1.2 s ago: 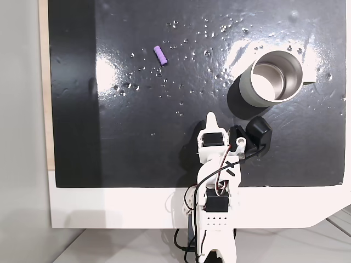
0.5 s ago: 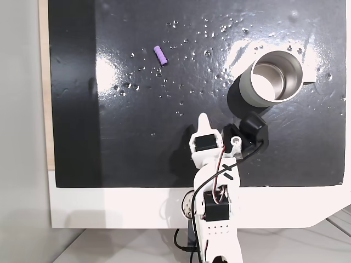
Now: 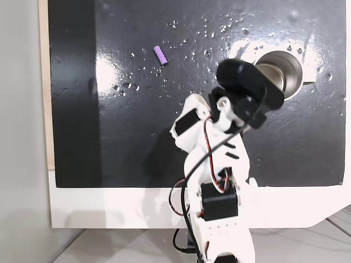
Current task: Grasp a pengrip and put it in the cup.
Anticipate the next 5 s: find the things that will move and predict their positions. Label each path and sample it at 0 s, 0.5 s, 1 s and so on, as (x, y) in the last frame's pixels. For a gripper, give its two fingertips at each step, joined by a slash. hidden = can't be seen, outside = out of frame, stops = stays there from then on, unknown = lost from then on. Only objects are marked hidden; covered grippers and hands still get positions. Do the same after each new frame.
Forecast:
gripper: (195, 92)/(195, 92) (185, 64)/(176, 63) (173, 50)/(156, 54) (169, 48)/(152, 53) (172, 49)/(155, 54) (170, 58)/(155, 64) (165, 55)/(163, 56) (169, 58)/(168, 58) (199, 44)/(199, 44) (294, 52)/(293, 52) (310, 64)/(309, 64)

